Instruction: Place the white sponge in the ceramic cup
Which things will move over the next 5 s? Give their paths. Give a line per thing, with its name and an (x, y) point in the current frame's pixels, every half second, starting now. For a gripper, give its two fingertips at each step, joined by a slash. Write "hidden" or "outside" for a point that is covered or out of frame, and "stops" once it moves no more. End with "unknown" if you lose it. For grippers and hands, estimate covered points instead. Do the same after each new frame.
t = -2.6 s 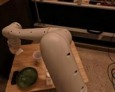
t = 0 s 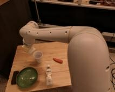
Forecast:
white sponge: (29, 49) (29, 50) (29, 51) (30, 52) (30, 52) (29, 53) (30, 53) (30, 53) (31, 53) (31, 53) (32, 53)
robot's right gripper: (27, 48)/(28, 47) (29, 48)/(30, 48) (32, 49)/(33, 49) (33, 50)/(33, 49) (31, 50)/(31, 49) (29, 52)/(29, 51) (32, 50)/(32, 49) (34, 51)/(34, 50) (31, 52)/(31, 51) (30, 53)/(30, 52) (29, 54)/(29, 53)

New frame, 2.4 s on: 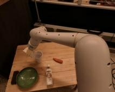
white sponge: (29, 53) (30, 53) (30, 53) (31, 53) (31, 53) (32, 53) (32, 54) (33, 54) (36, 51) stops
robot's right gripper: (28, 52)/(29, 51) (32, 50)/(32, 49) (34, 50)/(34, 50) (32, 51)/(32, 51) (30, 53)/(30, 52) (29, 54)/(29, 53) (26, 56)/(26, 55) (31, 53)/(31, 53) (36, 50)/(36, 49) (35, 51)/(35, 49) (35, 54)/(34, 48)

